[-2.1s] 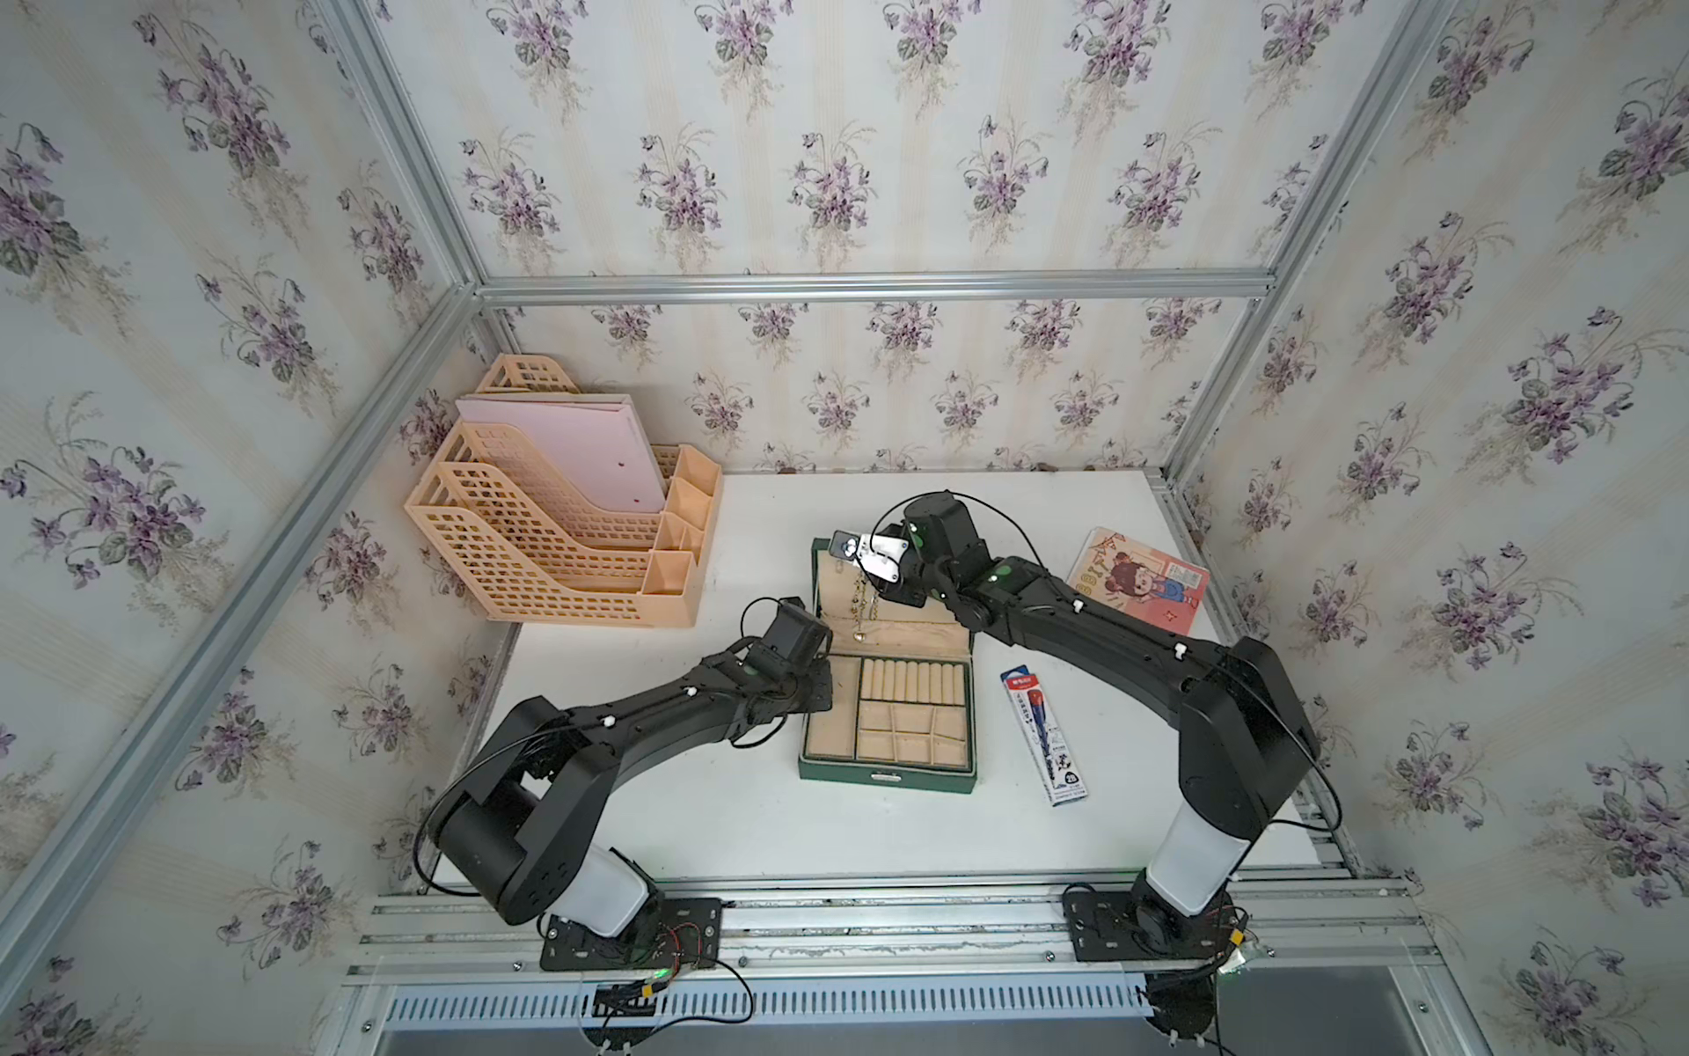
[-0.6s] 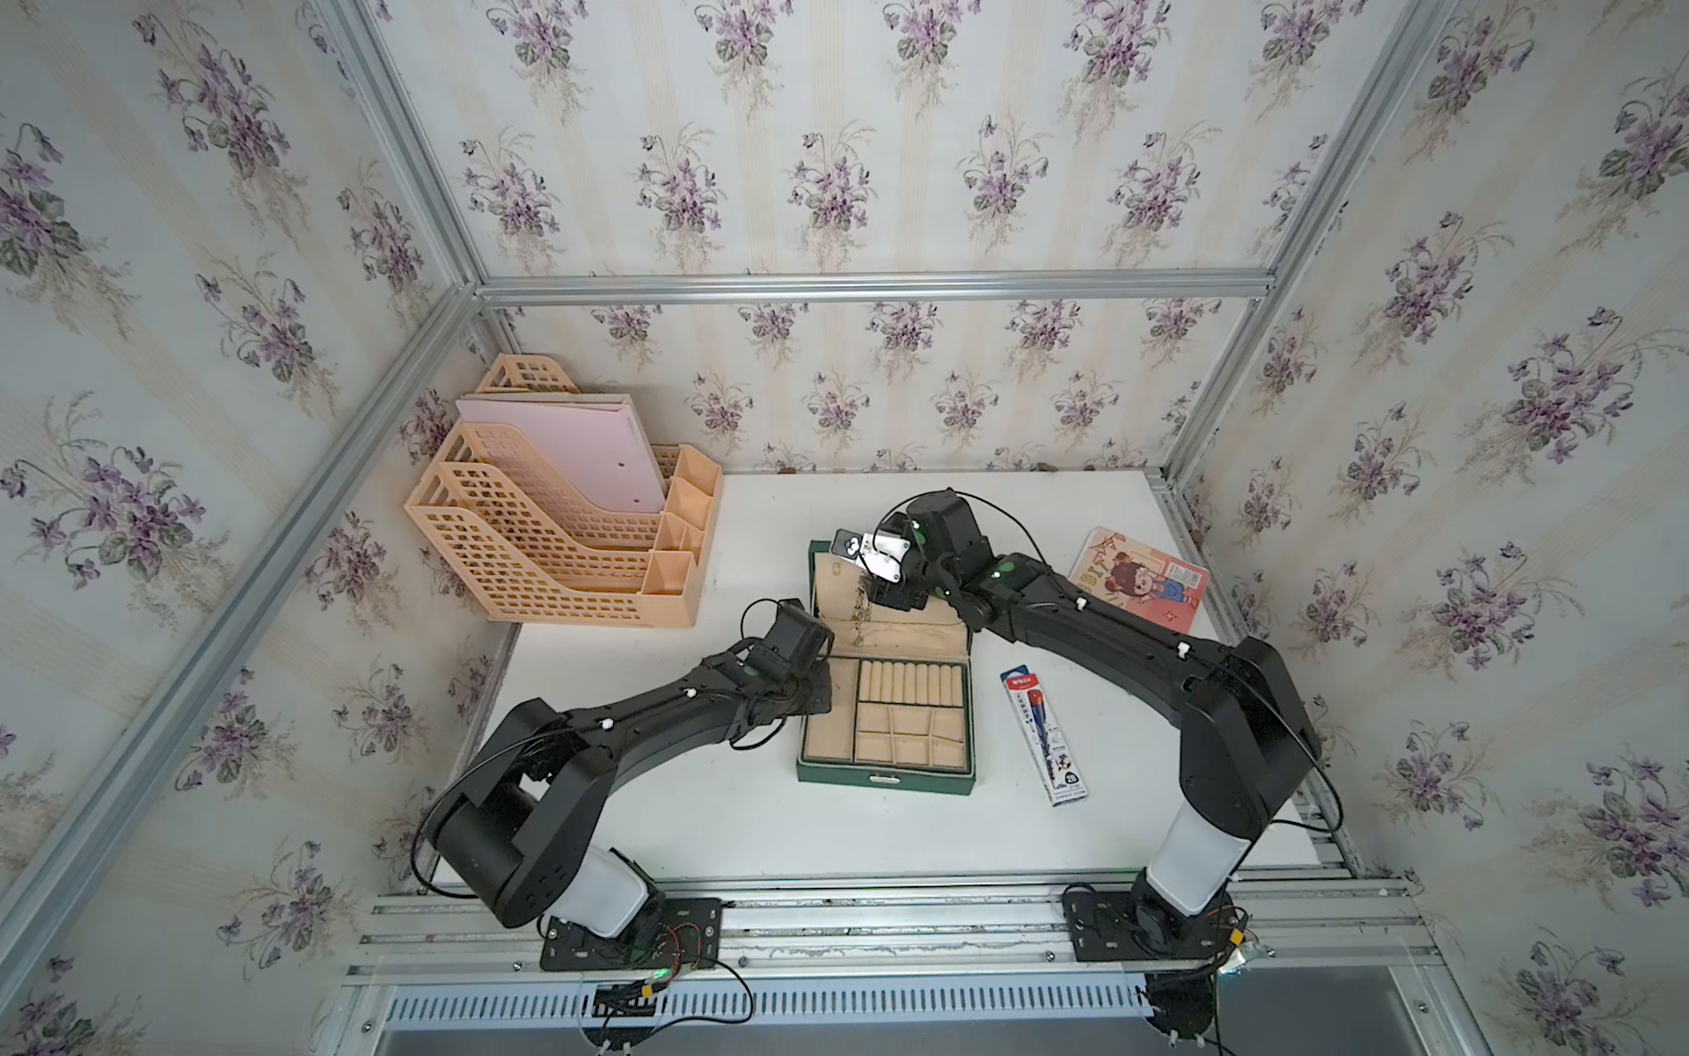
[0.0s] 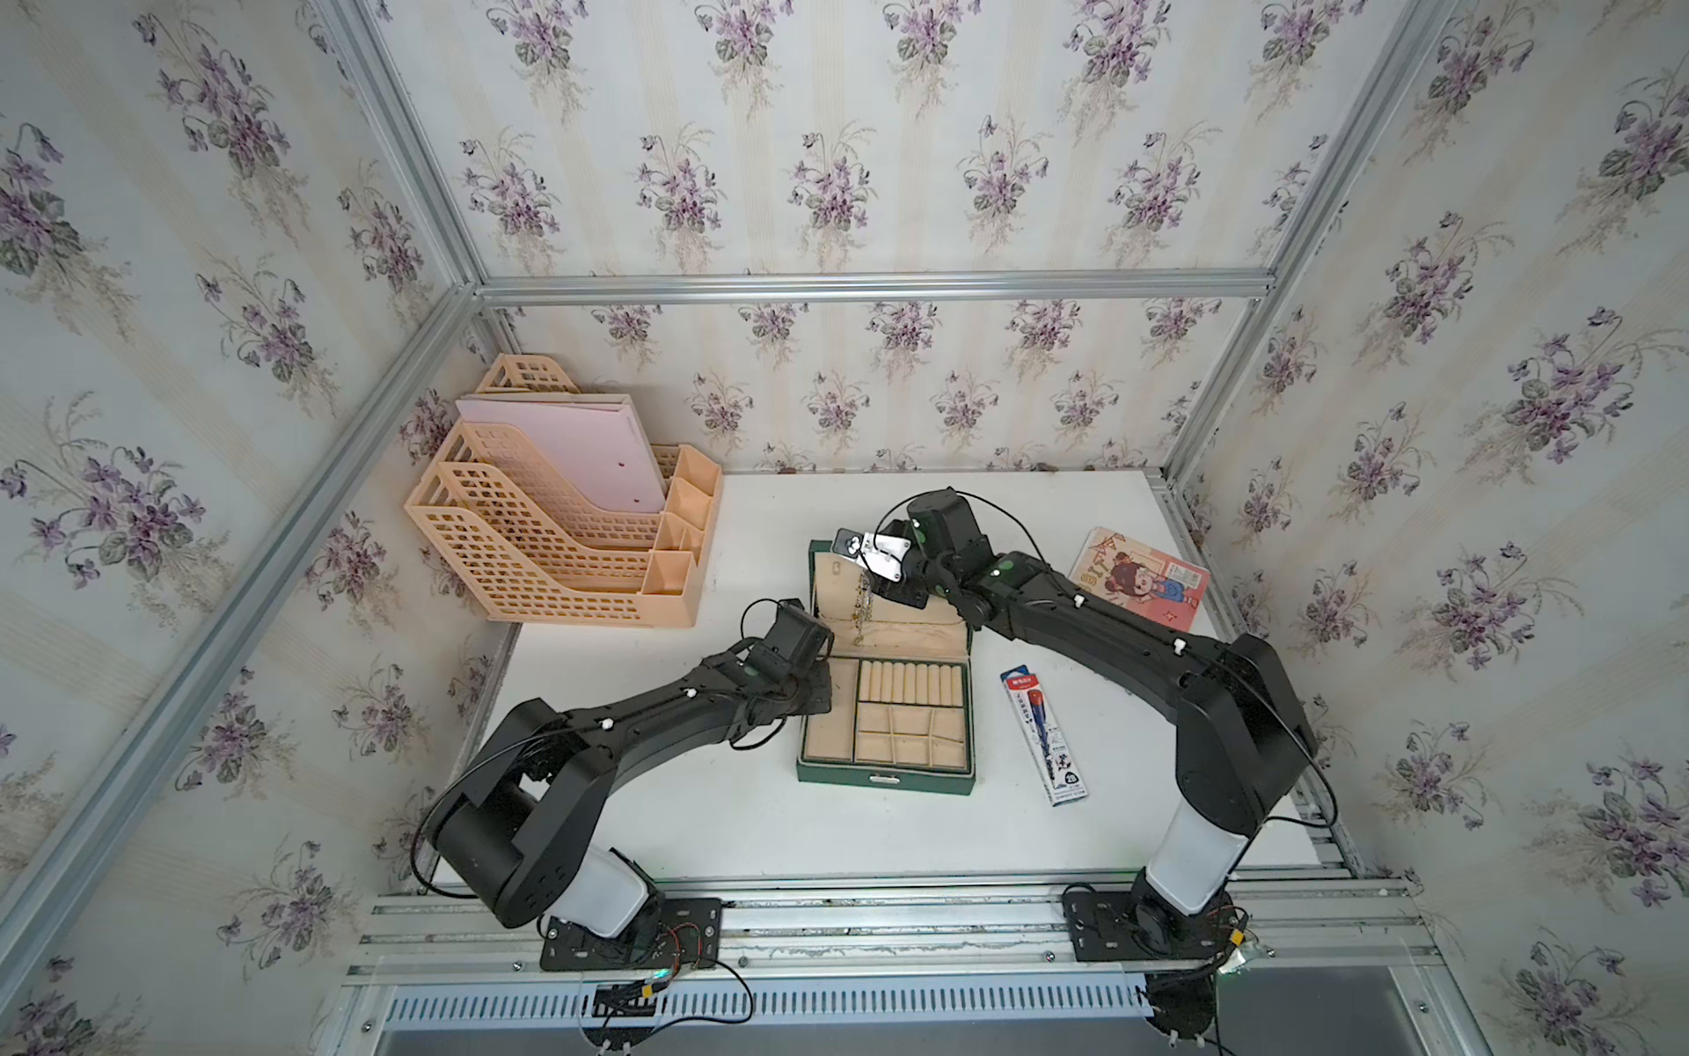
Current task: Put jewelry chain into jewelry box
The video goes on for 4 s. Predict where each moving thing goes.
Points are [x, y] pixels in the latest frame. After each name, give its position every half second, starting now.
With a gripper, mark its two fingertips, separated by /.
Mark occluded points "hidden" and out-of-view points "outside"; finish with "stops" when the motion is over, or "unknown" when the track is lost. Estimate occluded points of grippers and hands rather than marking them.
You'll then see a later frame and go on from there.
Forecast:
green jewelry box: [887, 668] [887, 668] [887, 669] [888, 668] [895, 658] [902, 647] stops
robot's left gripper: [811, 690]/[817, 690] [810, 690]/[817, 690] [809, 692]/[815, 692] [810, 692]/[816, 691] [829, 666]/[835, 665] [810, 638]/[857, 634] [686, 651]/[748, 654] [644, 611]/[704, 618] [638, 624]/[695, 624]
robot's right gripper: [870, 571]/[881, 536] [869, 564]/[877, 537] [872, 565]/[883, 535] [880, 535]/[914, 484] [957, 571]/[1020, 545] [1005, 581]/[1063, 585] [1037, 603]/[1109, 604] [1078, 638]/[1149, 643] [1072, 636]/[1141, 640]

